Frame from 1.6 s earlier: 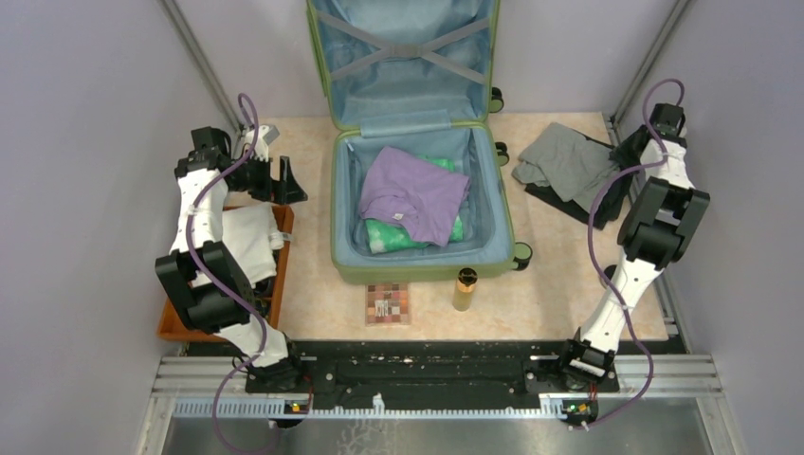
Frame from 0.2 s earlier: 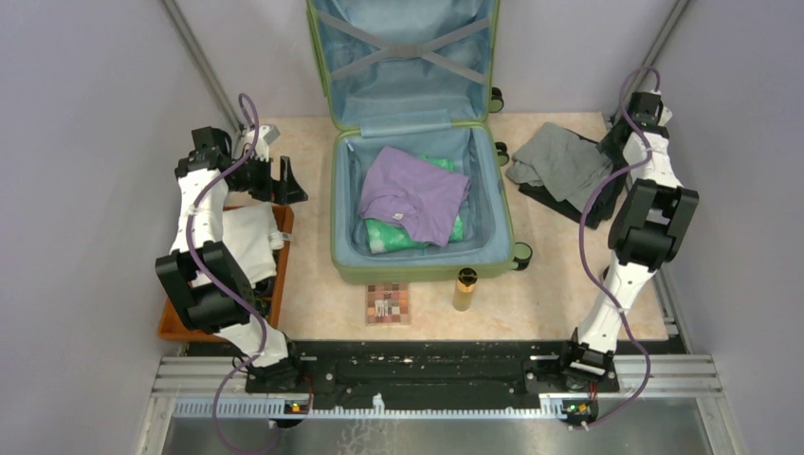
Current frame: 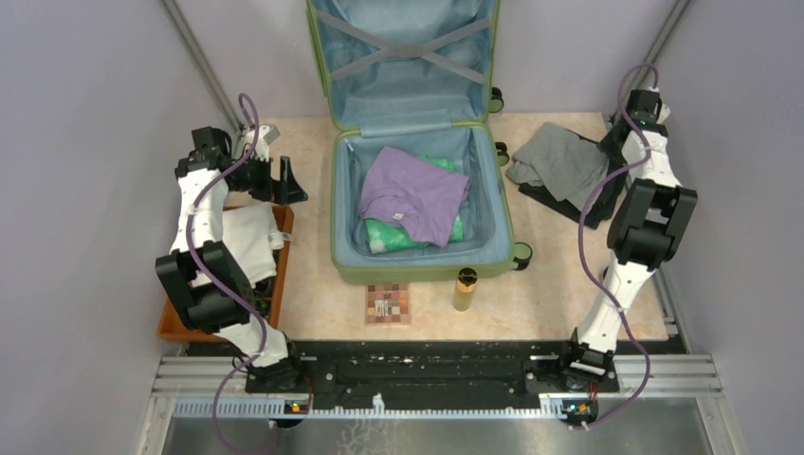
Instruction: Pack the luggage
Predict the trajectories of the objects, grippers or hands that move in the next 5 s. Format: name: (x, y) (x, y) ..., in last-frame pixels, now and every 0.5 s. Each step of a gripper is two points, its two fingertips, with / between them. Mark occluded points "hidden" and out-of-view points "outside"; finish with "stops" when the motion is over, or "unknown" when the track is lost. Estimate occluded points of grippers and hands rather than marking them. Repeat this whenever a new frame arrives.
gray garment: (562, 165) (562, 165) (561, 165) (558, 165) (557, 166) (557, 166) (556, 166) (555, 166) (555, 166) (552, 164) (542, 158)
robot's right gripper: (601, 152)/(608, 157) (598, 163)/(611, 173) (602, 167)/(603, 168) (584, 148)/(585, 149) (583, 146)/(598, 156) (596, 158)/(616, 174) (595, 159)/(608, 170) (592, 158)/(602, 166) (596, 162)/(603, 167) (593, 160)/(594, 160) (573, 135)/(574, 135)

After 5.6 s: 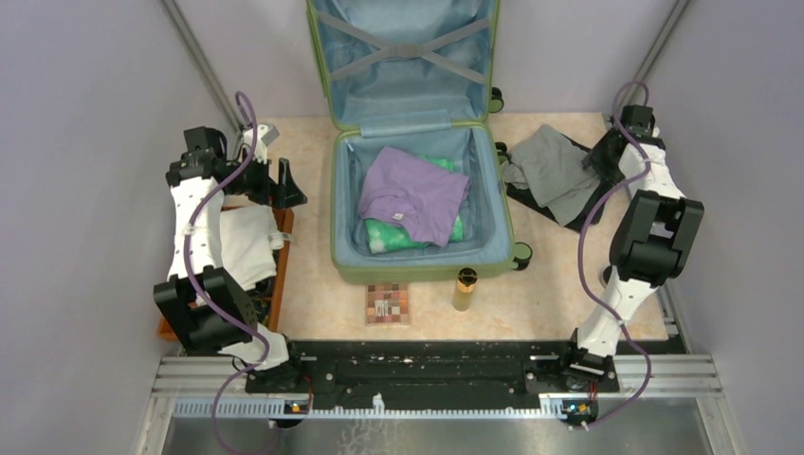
gray garment: (551, 170) (551, 169) (551, 168) (550, 168) (521, 155) (474, 136) (421, 185) (439, 212) (439, 212) (434, 211) (428, 211)
robot's left gripper: (283, 190)/(306, 199) (284, 194)/(308, 202) (285, 196)/(308, 204) (284, 196)/(308, 204) (284, 195)/(307, 203) (280, 192)/(305, 201) (275, 190)/(302, 201) (345, 190)/(365, 207) (384, 191)/(402, 199) (400, 192)/(413, 196) (406, 188)/(406, 188)
robot's right gripper: (586, 169)/(601, 180) (588, 170)/(594, 174) (584, 164)/(594, 171) (586, 171)/(587, 171) (566, 125)/(566, 125) (463, 105)/(464, 105) (428, 159)/(428, 159) (454, 178)/(456, 178) (471, 191)/(473, 192) (467, 188)/(469, 189) (466, 185)/(467, 185)

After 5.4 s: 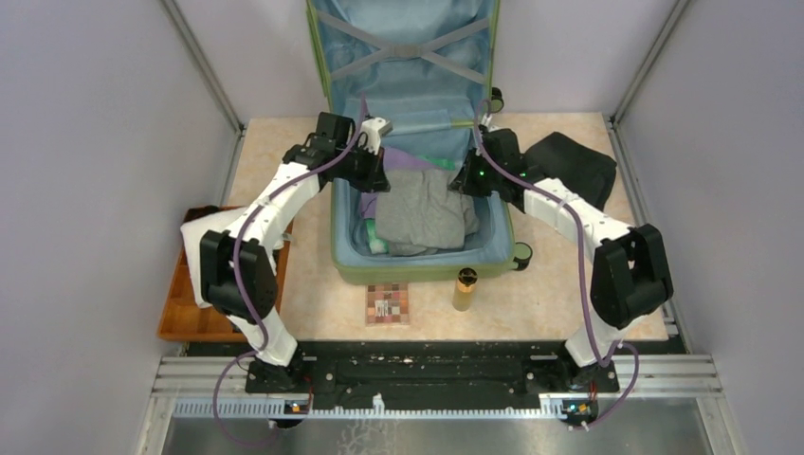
folded black garment: (562, 182) (562, 182) (562, 182) (562, 182) (562, 182) (562, 182) (562, 180) (562, 176) (561, 176) (556, 168) (552, 146)
robot's left gripper: (388, 187)/(388, 187) (368, 187)/(368, 187) (356, 180)/(378, 188) (369, 166)/(394, 181) (384, 204)/(405, 218) (363, 161)/(388, 178) (356, 178)/(380, 193) stops
robot's right gripper: (451, 187)/(452, 187) (430, 172)/(431, 172) (440, 168)/(460, 173) (433, 172)/(440, 174) (431, 190)/(450, 197) (589, 163)/(611, 191) (580, 188)/(600, 215) (581, 186)/(604, 211) (585, 182)/(605, 208) (580, 185)/(582, 187) (577, 159)/(578, 160)

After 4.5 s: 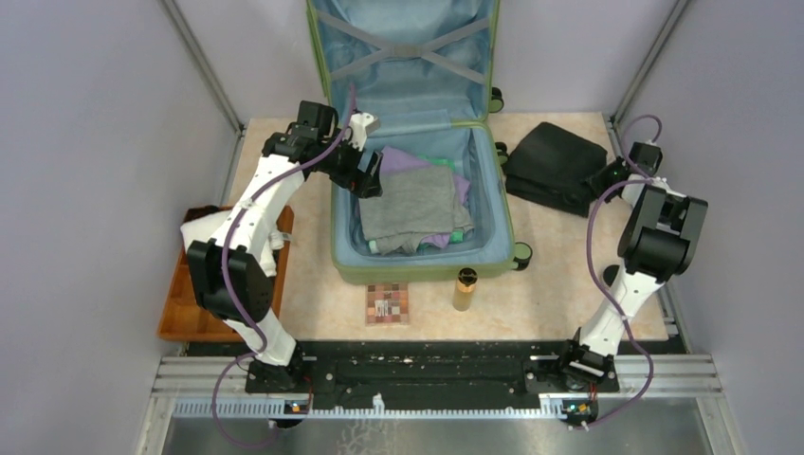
folded black garment: (557, 168) (552, 147) (540, 88) (454, 124) (427, 167) (395, 180) (381, 182) (393, 202) (402, 207) stops
robot's left gripper: (357, 177)/(381, 193) (356, 177)/(380, 193) (350, 174)/(375, 189) (304, 165)/(334, 172) (284, 156)/(317, 163) (294, 167)/(324, 174) (292, 163)/(323, 171) (300, 169)/(329, 176) (342, 175)/(369, 189) (359, 196)/(384, 210) (364, 188)/(389, 203)
robot's right gripper: (580, 185)/(582, 188) (577, 160)/(578, 162) (581, 63)/(582, 64) (463, 107)/(464, 108) (416, 149)/(417, 150) (414, 165)/(415, 166) (386, 157)/(387, 158) (430, 193)/(431, 195) (441, 199)/(442, 200) (457, 172)/(473, 185) (417, 163)/(417, 163)

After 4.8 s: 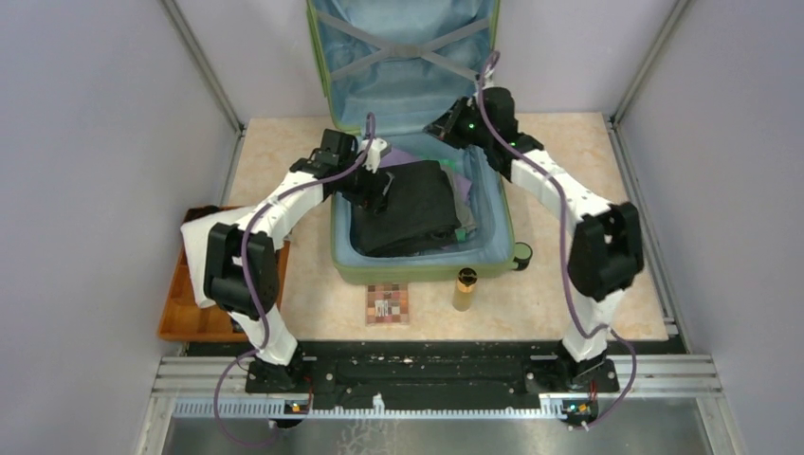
amber bottle with black cap: (465, 290) (465, 290) (465, 290) (465, 290) (465, 290) (465, 290) hidden (476, 249) (477, 197) (474, 189) (472, 185)
robot's left gripper: (363, 193)/(387, 208) (370, 185)/(393, 201) (370, 185)/(394, 201) (356, 178)/(382, 194) (367, 194)/(390, 210) (350, 157)/(377, 175) (325, 167)/(353, 181) (322, 172)/(350, 186) (322, 178)/(349, 191) stops
robot's right gripper: (425, 131)/(426, 132) (426, 173)/(427, 174) (427, 143)/(436, 148) (413, 204)/(416, 207) (431, 172)/(457, 180) (451, 263)/(485, 256) (446, 293)/(477, 282) (459, 271)/(474, 266) (472, 171)/(489, 170) (466, 177)/(480, 175) (462, 168)/(476, 166)

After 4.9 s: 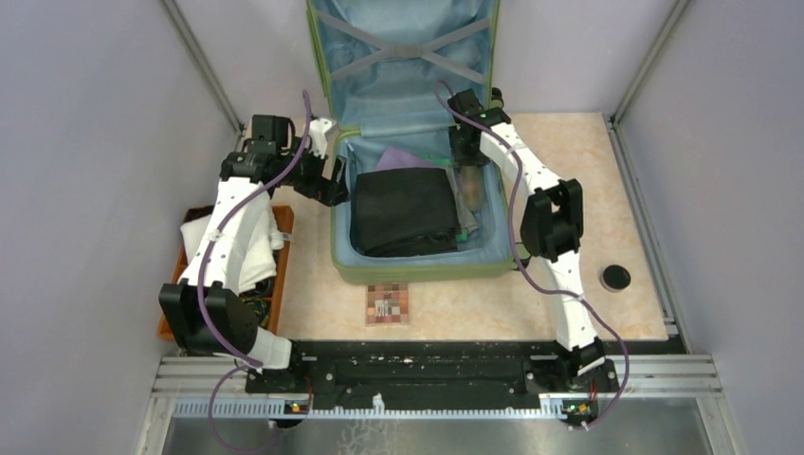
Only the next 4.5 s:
round black jar: (614, 278) (614, 278) (614, 278) (614, 278) (614, 278) (583, 256) (528, 217) (474, 178) (478, 211) (475, 219)
robot's right gripper: (462, 169)/(476, 166) (453, 159)/(483, 155) (562, 187)/(597, 207) (608, 269)/(631, 301) (606, 261)/(625, 293) (612, 259)/(623, 278) (571, 221)/(587, 236) (463, 161)/(485, 165) (468, 203)/(489, 205) (465, 212)/(486, 213)

